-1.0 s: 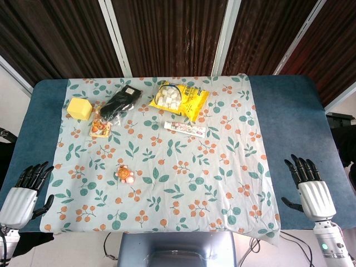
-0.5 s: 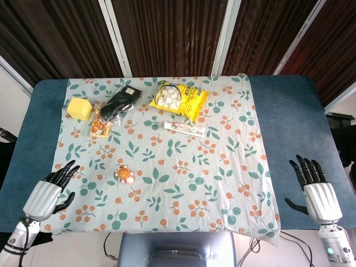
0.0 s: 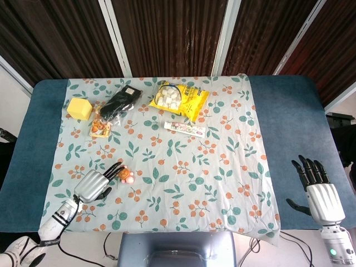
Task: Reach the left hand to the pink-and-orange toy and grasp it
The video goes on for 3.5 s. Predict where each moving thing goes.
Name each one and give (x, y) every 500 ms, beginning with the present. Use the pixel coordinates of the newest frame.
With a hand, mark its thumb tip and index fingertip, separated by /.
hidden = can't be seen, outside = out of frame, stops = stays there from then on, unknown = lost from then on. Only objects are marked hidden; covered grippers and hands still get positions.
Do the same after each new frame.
left robot hand: (110, 188)/(124, 167) (115, 185)/(127, 169) (118, 184)/(126, 173) (122, 181)/(127, 173) (120, 181)/(128, 169) (120, 183)/(128, 172) (122, 183)/(128, 174) (123, 183)/(128, 176)

